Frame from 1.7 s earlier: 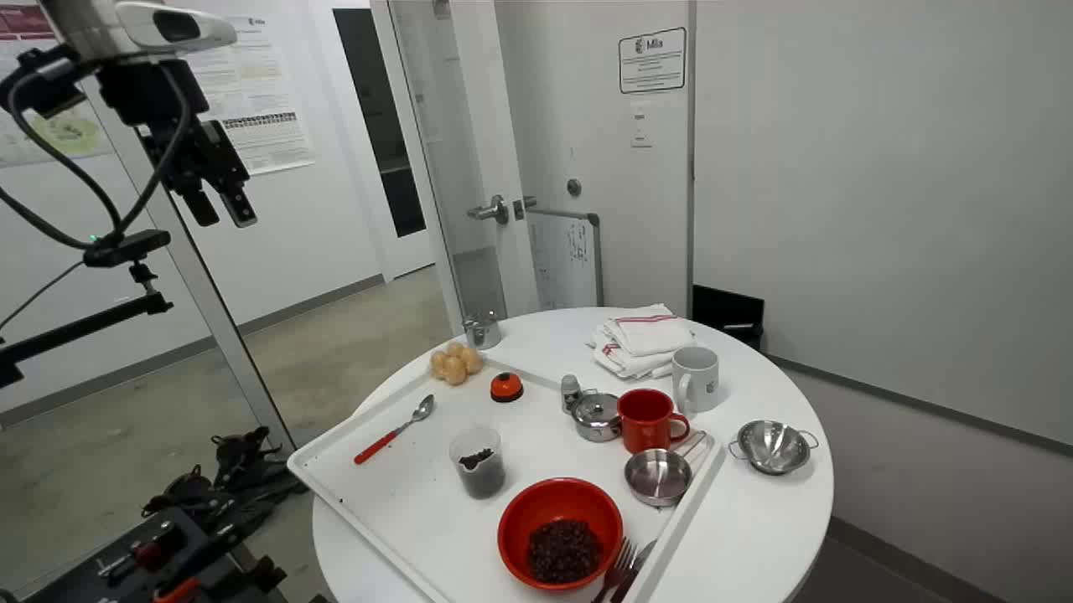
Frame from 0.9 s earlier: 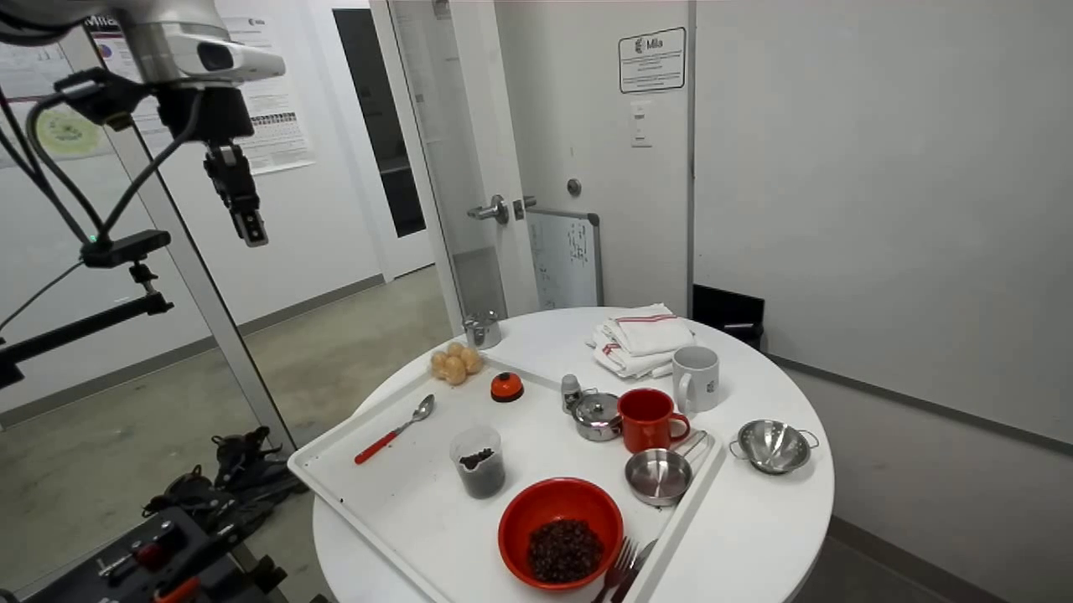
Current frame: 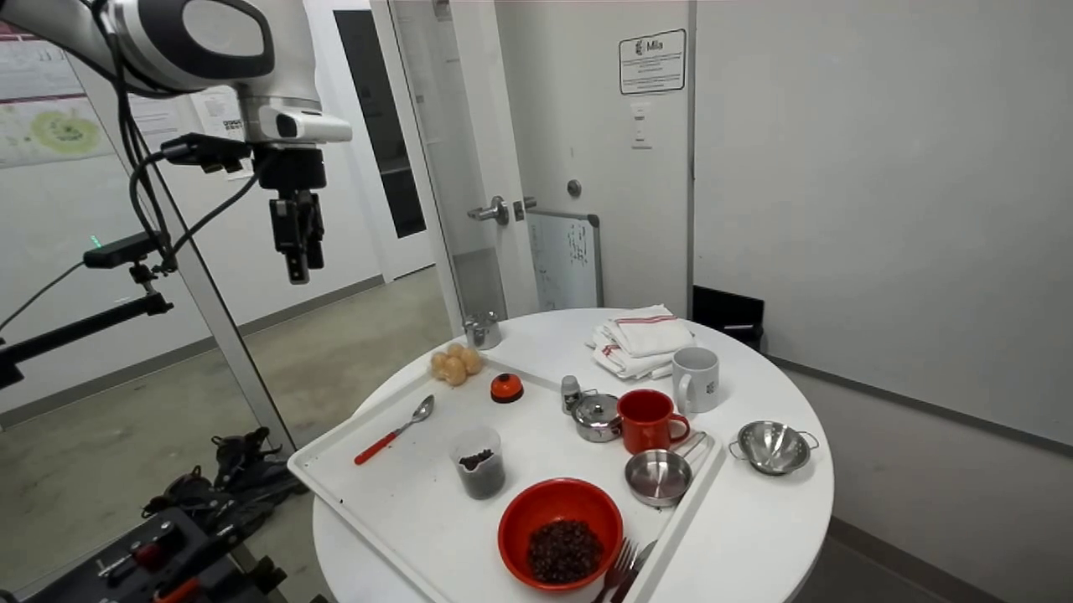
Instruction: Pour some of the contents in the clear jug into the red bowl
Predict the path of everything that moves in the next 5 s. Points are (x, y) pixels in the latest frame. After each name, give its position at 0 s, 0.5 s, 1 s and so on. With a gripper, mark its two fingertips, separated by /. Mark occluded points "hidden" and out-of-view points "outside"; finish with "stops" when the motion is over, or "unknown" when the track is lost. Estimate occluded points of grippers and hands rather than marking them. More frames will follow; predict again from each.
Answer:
gripper: (305, 282)/(319, 269) (317, 297)/(343, 282) (382, 328)/(416, 310) (398, 330)/(437, 312) (392, 334)/(440, 324) (405, 357)/(455, 357) (417, 381)/(465, 391) (429, 411)/(477, 423) (435, 402)/(488, 402) (456, 385)/(506, 383) (445, 396)/(494, 393)

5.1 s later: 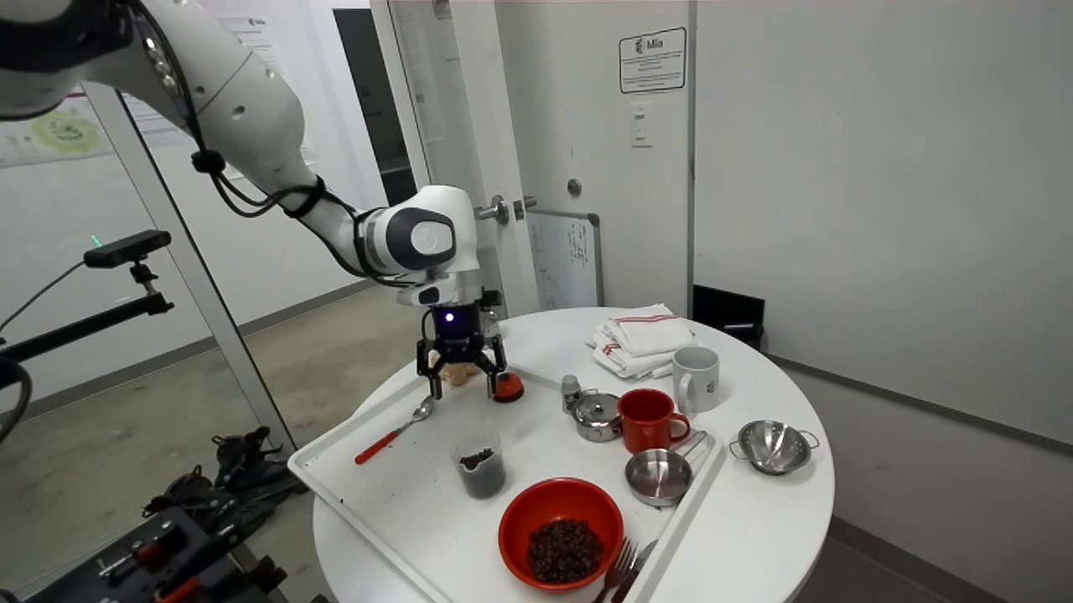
clear plastic jug with dark beans: (478, 461) (476, 461) (474, 461) (471, 461) (468, 474) (466, 474) (462, 460) (456, 443) (454, 431) (458, 427) (461, 424)
gripper: (442, 399)/(491, 397) (435, 418)/(485, 418) (439, 423)/(488, 424) (449, 428)/(483, 429) (444, 421)/(494, 422) (450, 432)/(484, 435) (457, 441)/(471, 442) (449, 418)/(463, 418) (438, 397)/(454, 394) (432, 405)/(448, 402) (440, 392)/(456, 390)

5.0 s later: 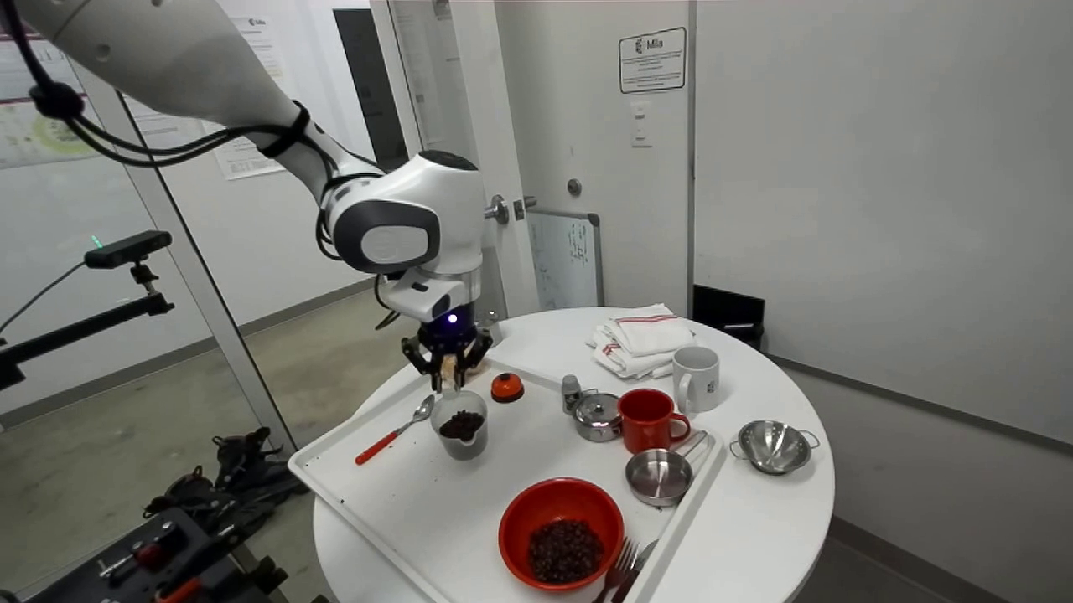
clear plastic jug with dark beans: (461, 424) (477, 424) (497, 430) (527, 436) (530, 424) (519, 438) (513, 453) (508, 468) (526, 443) (531, 433) (530, 429)
gripper: (440, 392)/(456, 390) (468, 381)/(484, 381) (484, 394)/(501, 394) (506, 399)/(524, 396) (503, 384)/(521, 381) (491, 397)/(510, 396) (487, 408)/(507, 408) (478, 425)/(498, 425) (496, 413)/(514, 407) (501, 395)/(519, 388) (491, 398)/(509, 392)

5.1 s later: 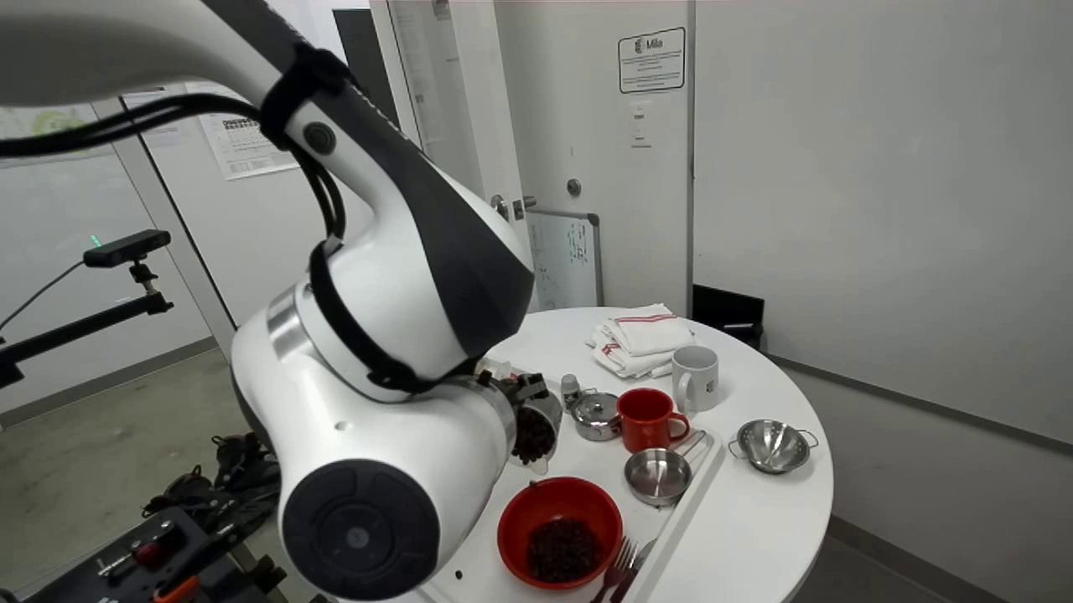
clear plastic jug with dark beans: (530, 429) (519, 435) (517, 439) (519, 441) (515, 429) (503, 405) (497, 400) (493, 397) (489, 400) (487, 407) (477, 410)
gripper: (490, 397)/(508, 390) (479, 401)/(497, 394) (474, 403)/(493, 395) (480, 418)/(498, 411) (472, 395)/(488, 386) (462, 372)/(478, 362) (458, 369)/(477, 361) (454, 360)/(473, 352) (450, 374)/(469, 366) (457, 393)/(475, 385) (438, 382)/(455, 373)

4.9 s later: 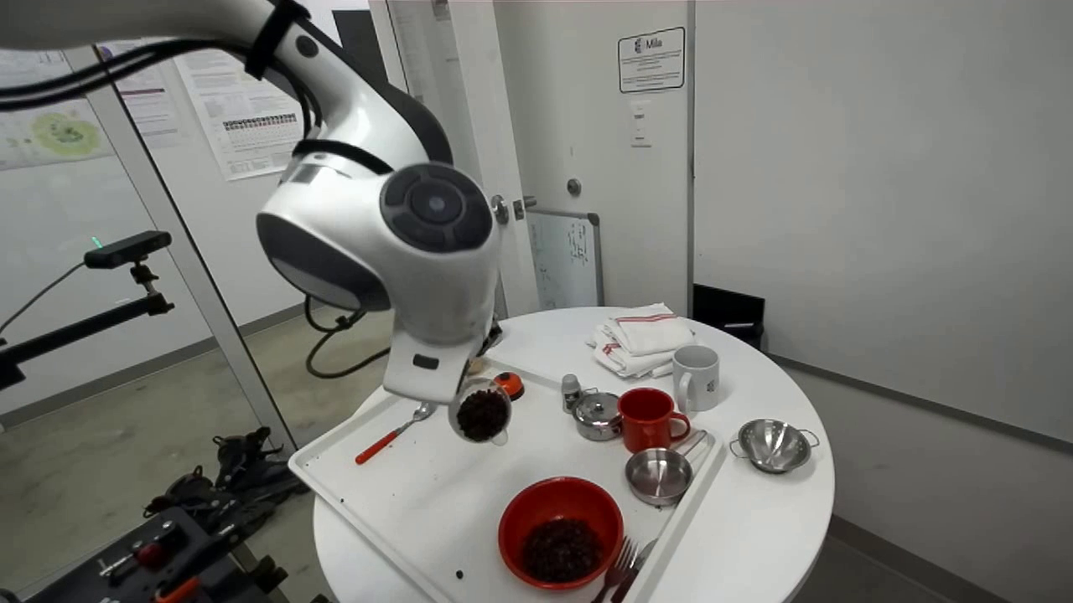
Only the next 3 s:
clear plastic jug with dark beans: (480, 410) (458, 406) (444, 414) (444, 429) (458, 438) (470, 444) (471, 446)
gripper: (443, 383)/(459, 374) (412, 372)/(428, 366) (419, 389)/(434, 385) (418, 403)/(433, 401) (445, 412)/(460, 410) (457, 420)/(473, 419) (448, 410)/(490, 407)

